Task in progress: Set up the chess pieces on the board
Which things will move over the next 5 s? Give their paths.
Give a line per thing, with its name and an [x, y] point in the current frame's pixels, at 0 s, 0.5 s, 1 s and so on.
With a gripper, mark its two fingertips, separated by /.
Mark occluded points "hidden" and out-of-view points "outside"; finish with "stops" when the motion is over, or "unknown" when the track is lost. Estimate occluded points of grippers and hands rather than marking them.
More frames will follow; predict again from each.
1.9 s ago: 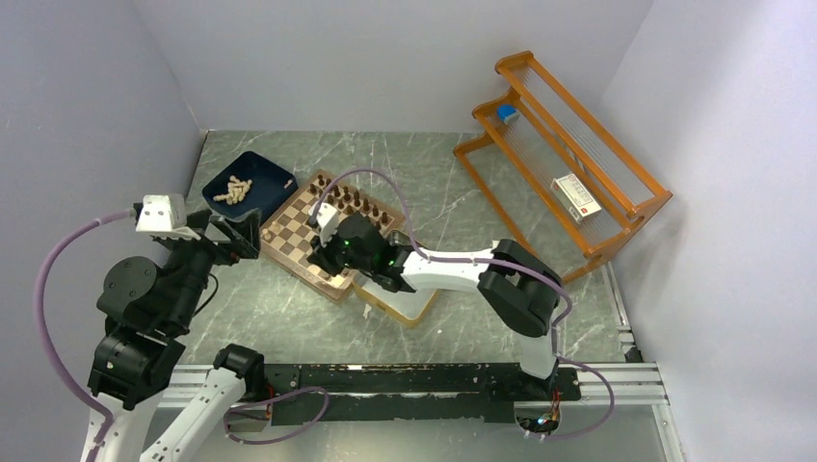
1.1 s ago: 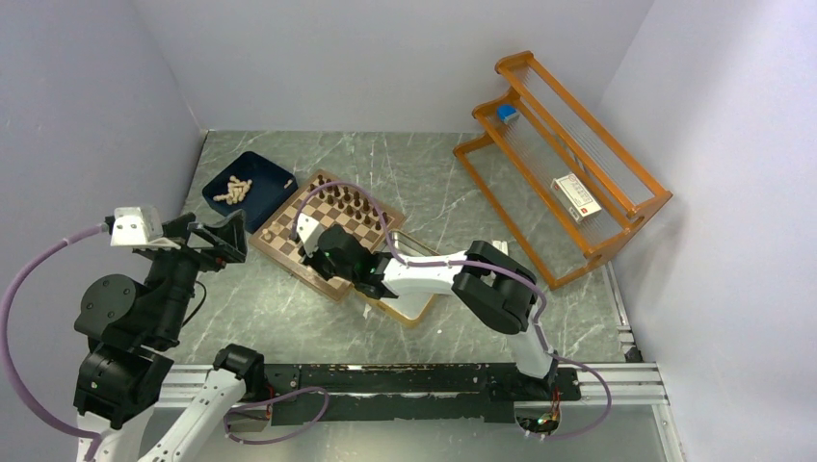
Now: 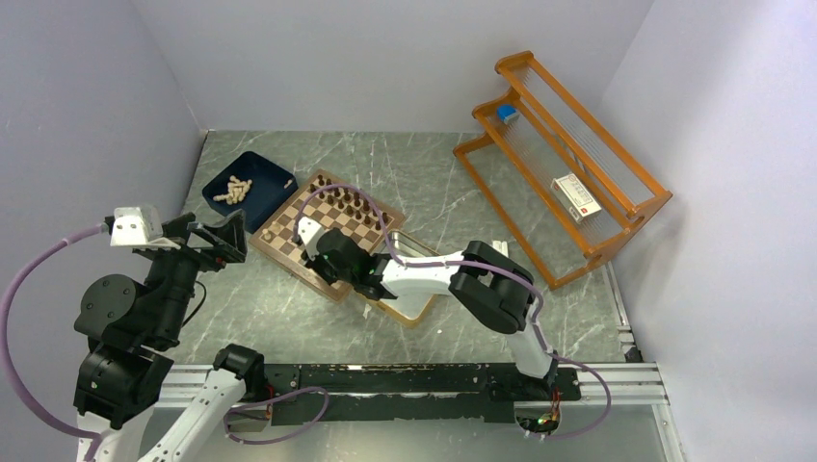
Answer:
robot's left gripper: [193, 210]/[239, 208] [193, 210]/[239, 207] [199, 210]/[245, 208] [235, 208]/[278, 207] [270, 209]/[297, 208] [232, 174]/[251, 170] [234, 184]/[245, 184] [235, 197]/[246, 197] [238, 198]/[251, 198] [244, 198]/[252, 197] [246, 198]/[253, 197]
robot's right gripper: [313, 265]/[315, 263] [311, 270]/[318, 261] [300, 265]/[318, 243] [330, 252]/[362, 228] [375, 263]/[409, 241] stops

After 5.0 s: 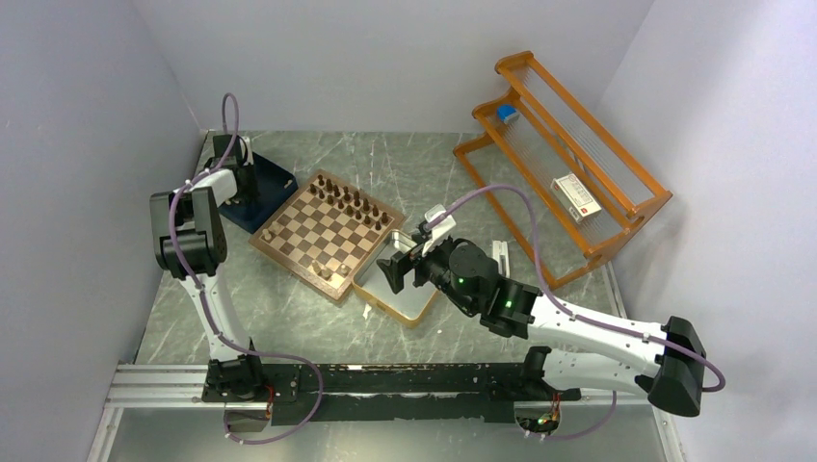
light wooden chess piece: hidden hidden hidden hidden [301, 169] [335, 199] [346, 210] [350, 211] [354, 208] hidden hidden
robot's left gripper: [246, 197]/[253, 196] [248, 194]/[252, 194] [250, 186]/[253, 186] [251, 170]/[254, 170] [304, 180]/[306, 180] [330, 210]/[332, 211] [339, 219]/[341, 220] [343, 221]/[344, 223] [333, 224]/[335, 226] [275, 213]/[279, 213] [246, 213]/[250, 213]
robot's right gripper: [378, 259]/[411, 235] [378, 259]/[412, 235] [376, 259]/[409, 237] [370, 261]/[403, 240] [381, 209]/[405, 201] [365, 191]/[376, 189] [352, 199]/[357, 200] [353, 201]/[355, 202] [357, 195]/[359, 195] [337, 220]/[339, 218] [329, 251]/[332, 248]

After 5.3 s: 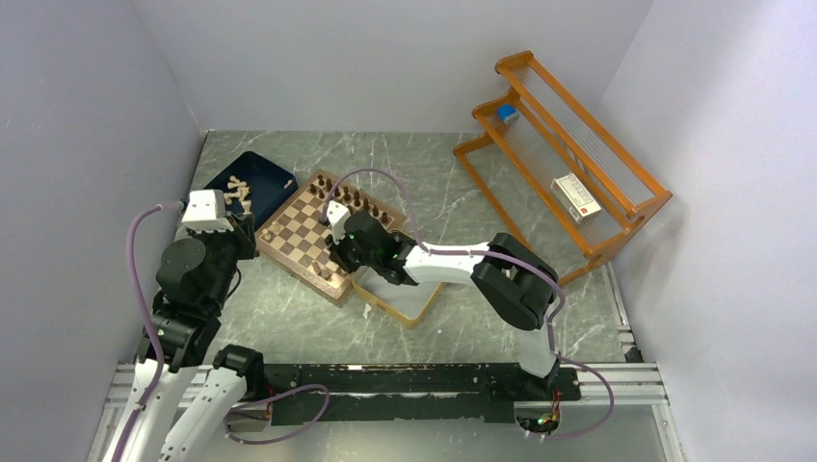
light wooden chess piece: [248, 207] [248, 207] [248, 207] [248, 207] [255, 208] [293, 219] [332, 242] [342, 254] [342, 258] hidden hidden
robot's left gripper: [246, 213]/[249, 213] [246, 214]/[250, 214] [246, 214]/[250, 214] [246, 214]/[250, 214] [249, 214]/[253, 214] [294, 223]/[297, 223] [333, 239]/[335, 240] [337, 253]/[339, 255] [336, 257]/[338, 258] [320, 227]/[332, 231] [315, 220]/[328, 224]
robot's right gripper: [331, 257]/[333, 254] [328, 256]/[330, 253] [327, 258]/[330, 256] [328, 260]/[330, 257] [319, 256]/[329, 246] [340, 228]/[353, 209] [355, 256]/[358, 229] [345, 257]/[343, 234] [341, 253]/[340, 248] [339, 253]/[340, 246] [330, 246]/[333, 241]

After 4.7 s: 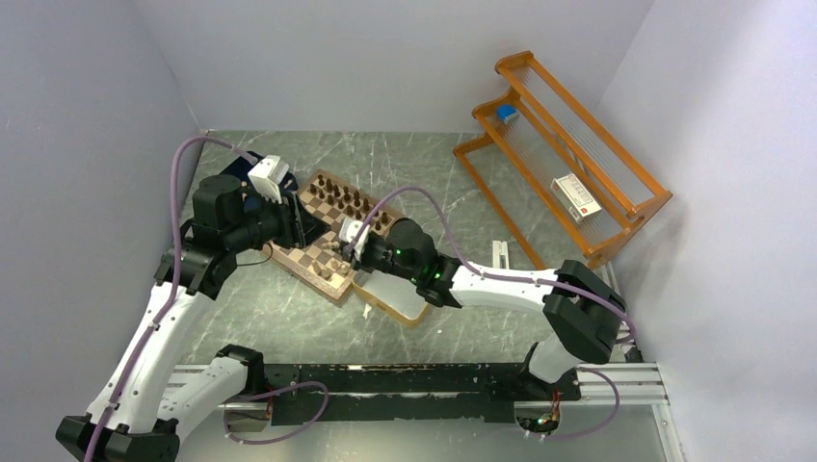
robot's left gripper: [316, 221]/[328, 225] [313, 221]/[326, 224] [317, 228]/[325, 229] [318, 229]/[325, 230] [320, 232]/[323, 232] [306, 224]/[309, 224] [288, 230]/[291, 230] [283, 240]/[287, 239] stops
robot's right gripper: [333, 247]/[335, 241] [326, 244]/[329, 239] [324, 243]/[328, 238] [324, 242]/[328, 238] [324, 240]/[328, 236] [331, 258]/[349, 240] [349, 264]/[373, 235] [356, 267]/[379, 237] stops

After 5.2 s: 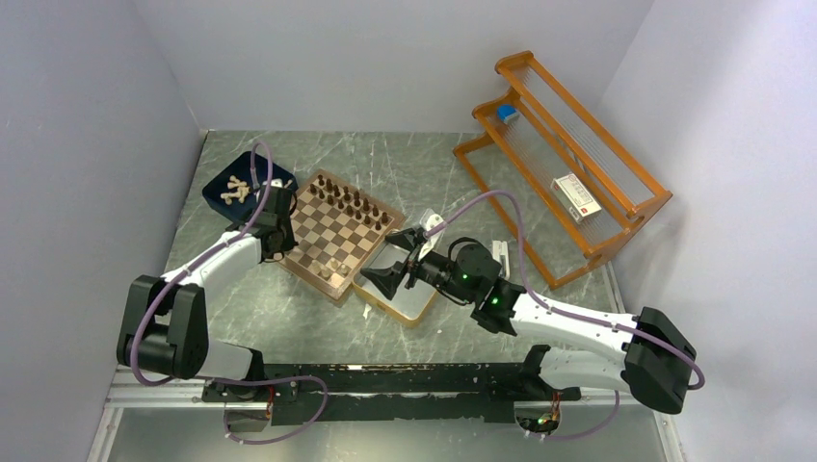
robot's left gripper: [280, 243]/[283, 242] [281, 244]/[284, 243] [279, 245]/[287, 243] [267, 210]/[282, 207] [237, 189]/[248, 186] [240, 199]/[254, 197] [239, 200]/[250, 198] [252, 198]/[256, 197] [252, 190]/[255, 189] [252, 186]/[255, 185] [251, 167]/[254, 166]
robot's right gripper: [361, 268]/[384, 237] [362, 271]/[384, 239] [362, 272]/[385, 240] [364, 271]/[387, 240] [373, 254]/[403, 232] [373, 249]/[404, 228] [370, 248]/[402, 226] [373, 244]/[406, 225] [379, 243]/[410, 224] [374, 247]/[406, 228] [368, 253]/[399, 233]

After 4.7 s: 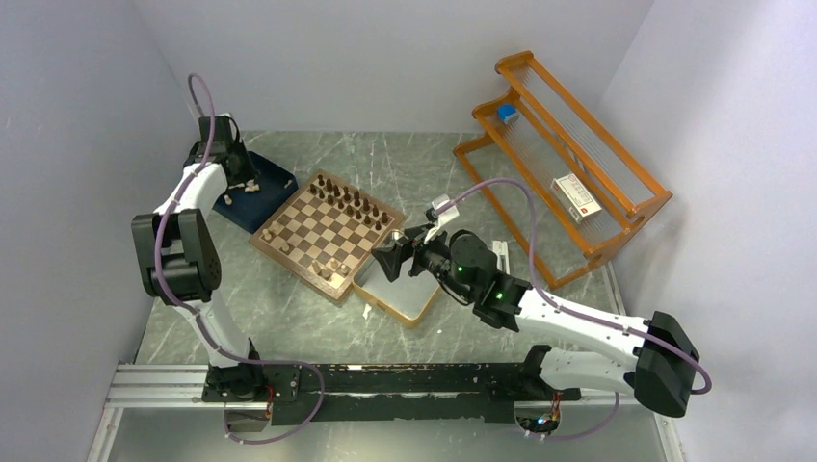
light wooden chess piece: hidden [273, 171] [290, 178] [318, 191] [329, 205] [346, 216] [378, 224] [424, 223] [455, 224] [466, 223] [478, 223]
robot's left gripper: [249, 177]/[252, 175] [259, 165]/[261, 164] [282, 178]/[284, 177] [318, 197]/[320, 197] [325, 211]/[326, 211] [325, 219]/[327, 219] [321, 222]/[324, 223] [336, 246]/[339, 249] [337, 251]/[339, 253] [325, 257]/[327, 260] [334, 274]/[335, 277]
robot's right gripper: [373, 249]/[404, 230] [360, 252]/[389, 231] [348, 229]/[363, 216] [326, 226]/[343, 201] [325, 220]/[337, 200] [328, 216]/[331, 212] [372, 225]/[375, 222] [421, 223]/[425, 220] [446, 228]/[450, 224] [461, 226]/[465, 222] [467, 223]/[471, 220]

